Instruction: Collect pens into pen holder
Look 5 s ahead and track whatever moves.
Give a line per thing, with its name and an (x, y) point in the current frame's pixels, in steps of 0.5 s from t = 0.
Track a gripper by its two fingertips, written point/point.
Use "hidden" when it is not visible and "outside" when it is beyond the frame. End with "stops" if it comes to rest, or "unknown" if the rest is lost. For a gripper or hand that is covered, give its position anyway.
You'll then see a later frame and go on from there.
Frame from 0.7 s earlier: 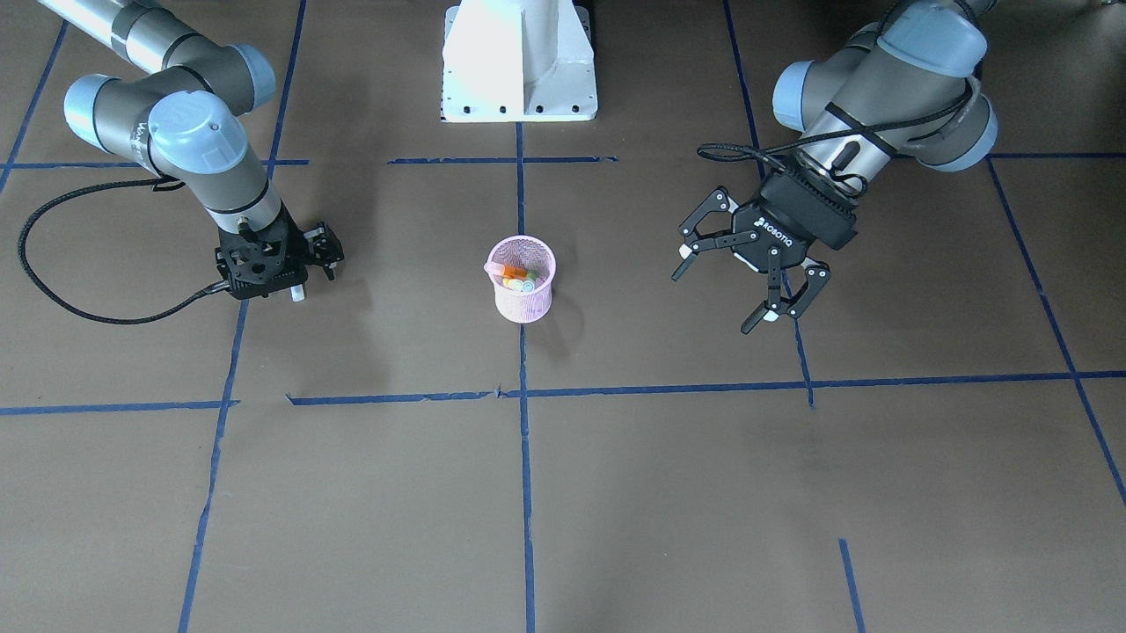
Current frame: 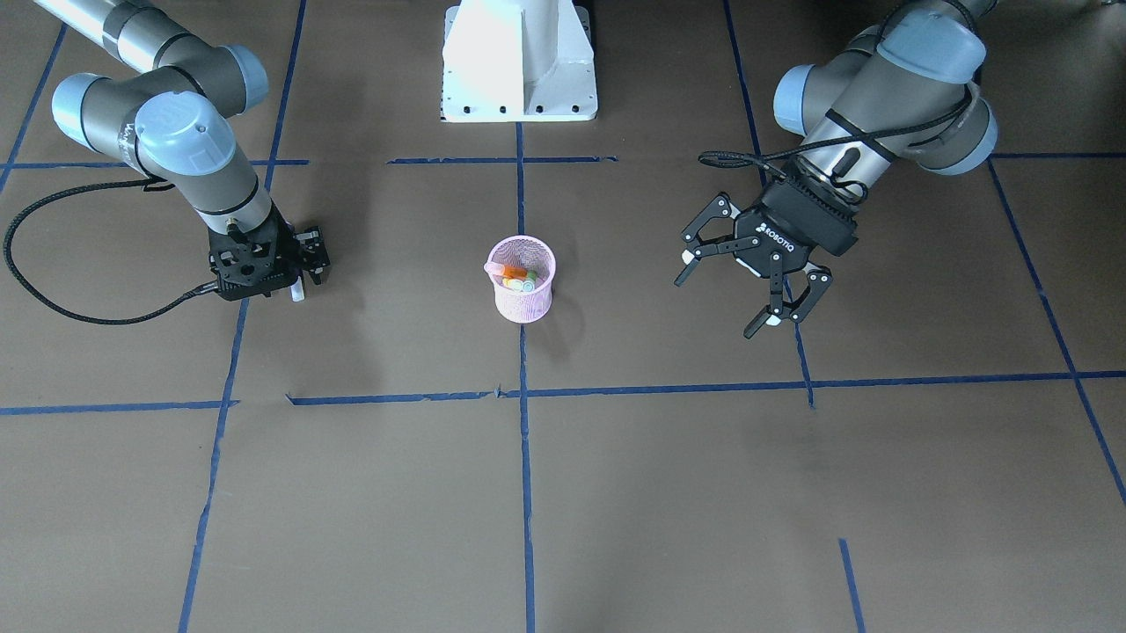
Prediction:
purple pen: (294, 274) (294, 274) (293, 273) (291, 269) (334, 254) (401, 232) (468, 211) (506, 230) (531, 249) (529, 265) (528, 281)
robot's left gripper: (743, 333)/(680, 286) (744, 334)/(681, 287) (745, 334)/(682, 287) (756, 336)/(693, 291) (855, 346)/(788, 309) (1004, 355)/(927, 321) (1071, 338)/(991, 311) (1094, 327)/(1016, 306) (1101, 325)/(1024, 306) stops
robot's right gripper: (321, 284)/(273, 297) (314, 288)/(281, 296) (306, 290)/(295, 293) (317, 279)/(305, 283) (359, 269)/(345, 274) (442, 247)/(428, 253) (497, 232)/(485, 240) (547, 248)/(535, 255) (559, 263)/(547, 270) (553, 258)/(541, 265) (571, 236)/(532, 260)

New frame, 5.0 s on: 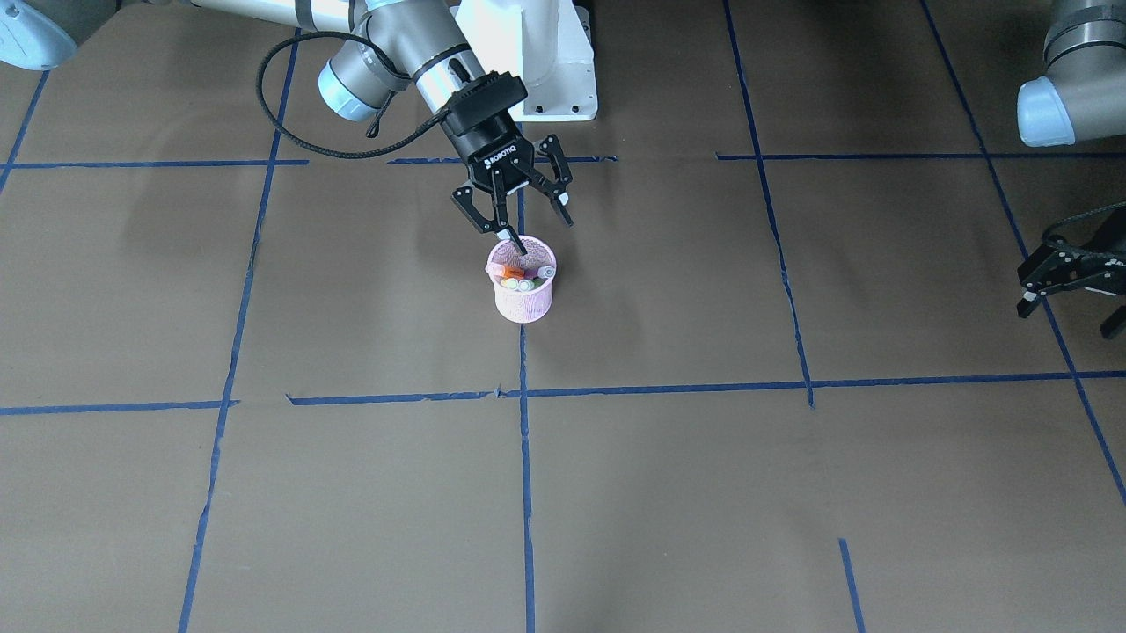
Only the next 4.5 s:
robot's left gripper: (1100, 333)/(1023, 313) (1103, 333)/(1026, 314) outside/(1090, 301) outside outside outside outside stops
robot's right gripper: (571, 235)/(532, 259) (530, 229)/(465, 272) (287, 307)/(206, 330) outside outside outside outside outside outside outside

